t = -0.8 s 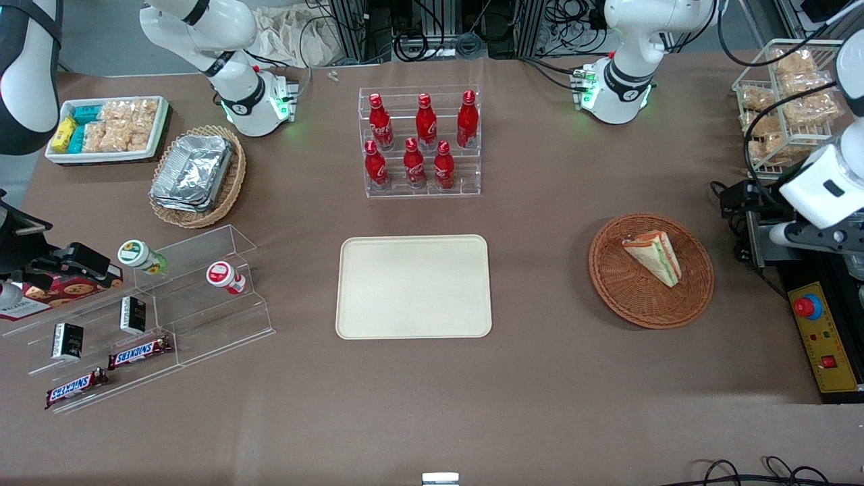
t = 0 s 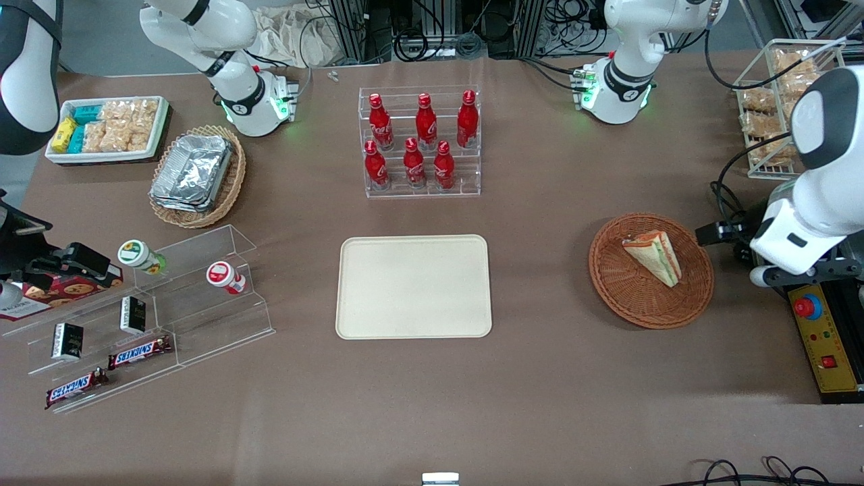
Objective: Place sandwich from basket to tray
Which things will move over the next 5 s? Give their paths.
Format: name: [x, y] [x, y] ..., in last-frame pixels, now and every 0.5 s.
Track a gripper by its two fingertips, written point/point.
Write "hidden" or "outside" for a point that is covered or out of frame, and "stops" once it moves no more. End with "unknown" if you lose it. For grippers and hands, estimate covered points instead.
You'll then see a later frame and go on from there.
wrapped triangular sandwich: [655, 257] [655, 257] [655, 257] [655, 257] [656, 257] [668, 257] [642, 262] [591, 270] [509, 282] [476, 286] [474, 288]
gripper: [703, 242]/[753, 235] [671, 263]/[702, 236] [651, 256]/[676, 230] [647, 254]/[670, 228] [646, 252]/[661, 235] [651, 251]/[658, 242] [699, 242]/[706, 237] [612, 237]/[622, 235] [494, 260]/[502, 260] [471, 268]/[478, 266] [464, 277]/[488, 275]

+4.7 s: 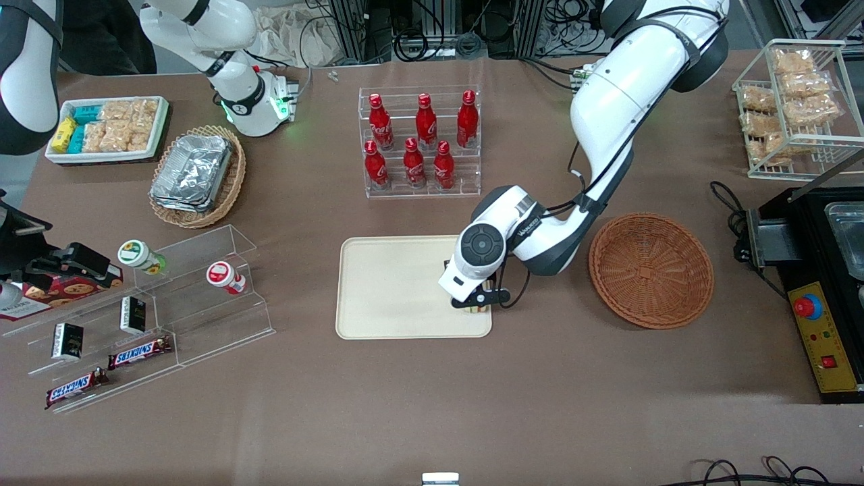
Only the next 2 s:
gripper: [467, 270]/[479, 269] [458, 287]/[494, 283] [515, 286]/[560, 276] [602, 262]/[652, 253] [660, 257]/[712, 255]

